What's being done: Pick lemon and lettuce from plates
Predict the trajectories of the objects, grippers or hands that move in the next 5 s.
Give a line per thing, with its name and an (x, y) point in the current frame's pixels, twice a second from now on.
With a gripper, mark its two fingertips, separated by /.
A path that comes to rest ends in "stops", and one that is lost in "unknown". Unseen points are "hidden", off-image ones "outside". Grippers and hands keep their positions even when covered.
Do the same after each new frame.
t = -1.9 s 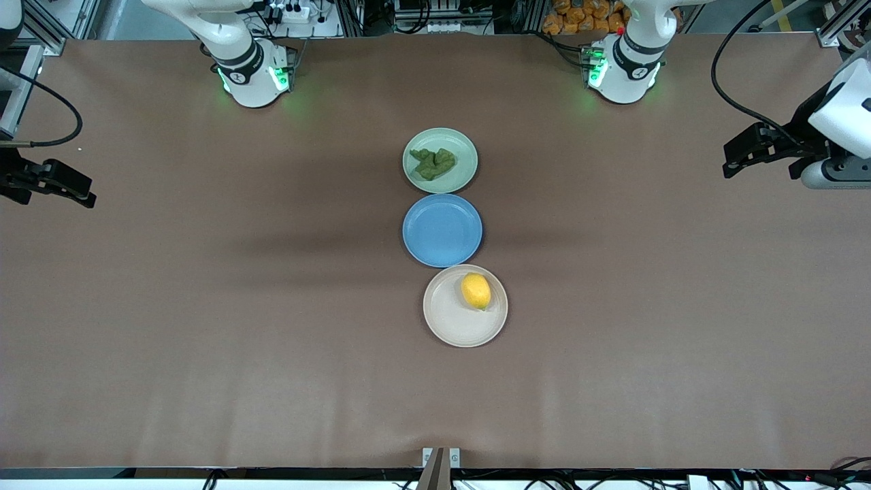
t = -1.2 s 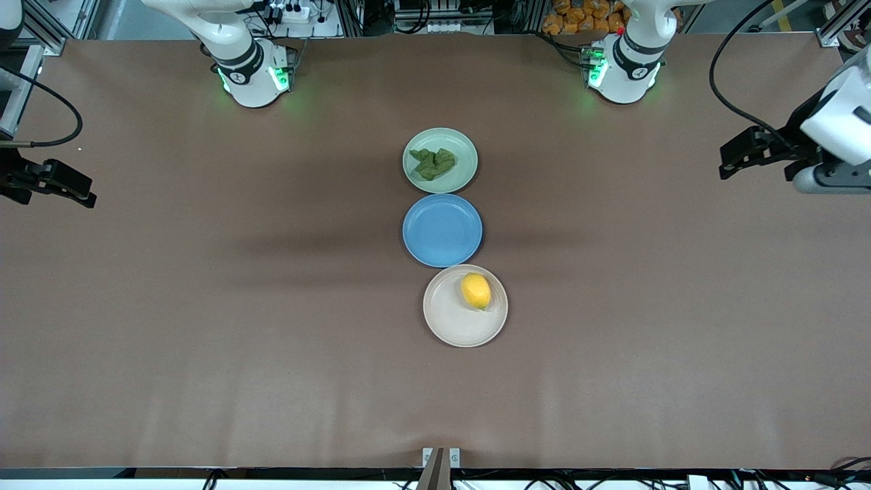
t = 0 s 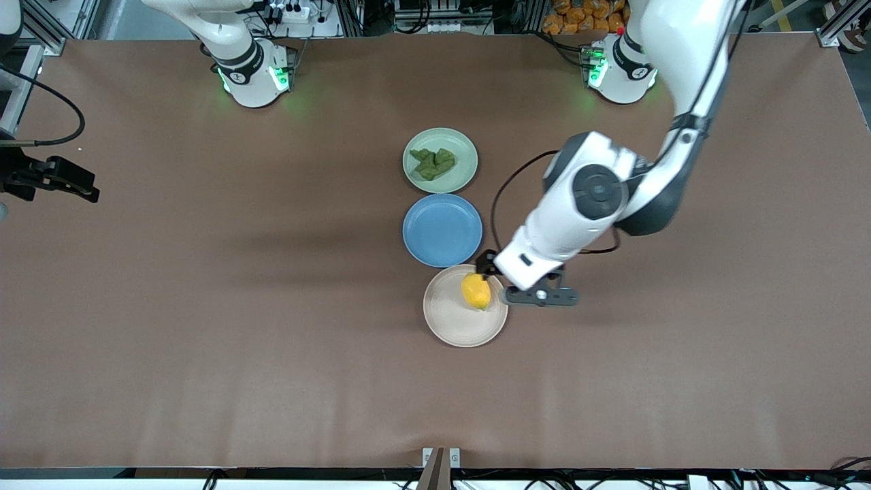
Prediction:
yellow lemon: (476, 290) (476, 290) hidden hidden hidden hidden (548, 297) (595, 295) (647, 293) (653, 302) (639, 306)
robot's left gripper: (485, 276)/(527, 278) (450, 284)/(489, 287) (456, 286)/(493, 290) (459, 287)/(495, 288) (456, 286)/(488, 285) (457, 297)/(484, 296) (523, 286)/(555, 283) (637, 276)/(673, 273) (652, 286)/(683, 283) (639, 301)/(666, 298) (624, 304)/(650, 301)
robot's right gripper: (36, 195)/(95, 197) (49, 195)/(107, 195) (116, 197)/(170, 199) (171, 208)/(221, 213) (242, 218)/(286, 226) (310, 221)/(349, 231) (358, 198)/(394, 209) (391, 177)/(425, 190) (406, 170)/(438, 183) (411, 166)/(442, 178) (414, 158)/(444, 170)

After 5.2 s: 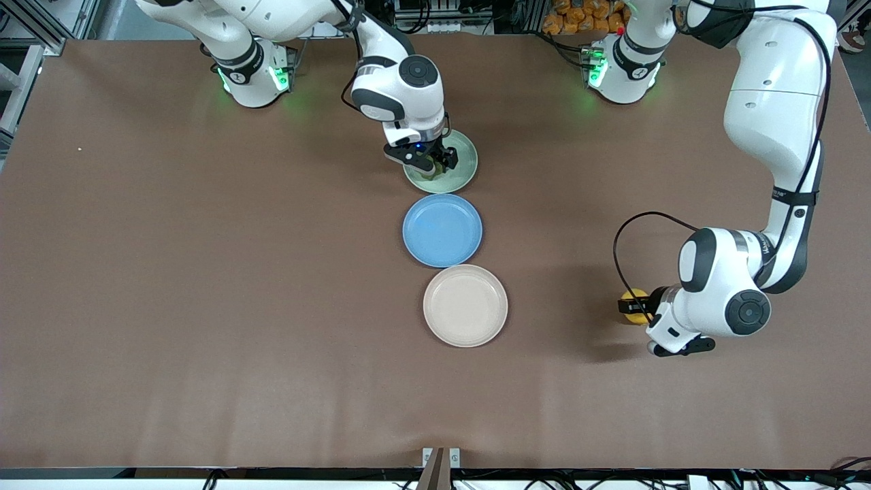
green lettuce leaf: (433, 163) (433, 163) (431, 165) (429, 168) (416, 168) (392, 166) (318, 205) (236, 236) (203, 241) (205, 250) (215, 257)
robot's left gripper: (623, 304)/(651, 300) (642, 316)/(680, 310) (707, 326)/(756, 319) (721, 302)/(776, 296) (737, 260)/(798, 253) (721, 230)/(783, 226) (722, 222)/(785, 217) (719, 221)/(781, 217) (717, 218)/(778, 215) (702, 208)/(761, 208) (703, 202)/(762, 202)
robot's right gripper: (414, 157)/(444, 170) (416, 159)/(446, 171) (423, 166)/(440, 173) (434, 176)/(435, 177) (429, 184)/(431, 185) (391, 176)/(392, 176) (325, 200)/(327, 200) (251, 229)/(253, 229) (213, 238)/(215, 238) (218, 247)/(219, 247) (219, 256)/(223, 256)

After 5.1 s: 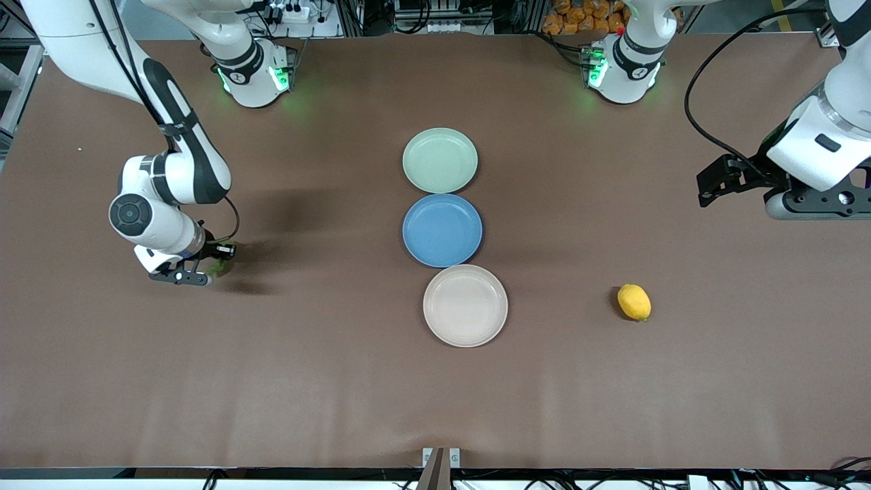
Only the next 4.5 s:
robot's right gripper: (217, 255)/(225, 256) (183, 247)/(217, 253) (159, 243)/(199, 249) (122, 239)/(169, 241) (85, 234)/(139, 230) (44, 196)/(105, 195) (31, 195)/(94, 194) (25, 187)/(87, 188) (31, 187)/(92, 190) (42, 189)/(101, 190)

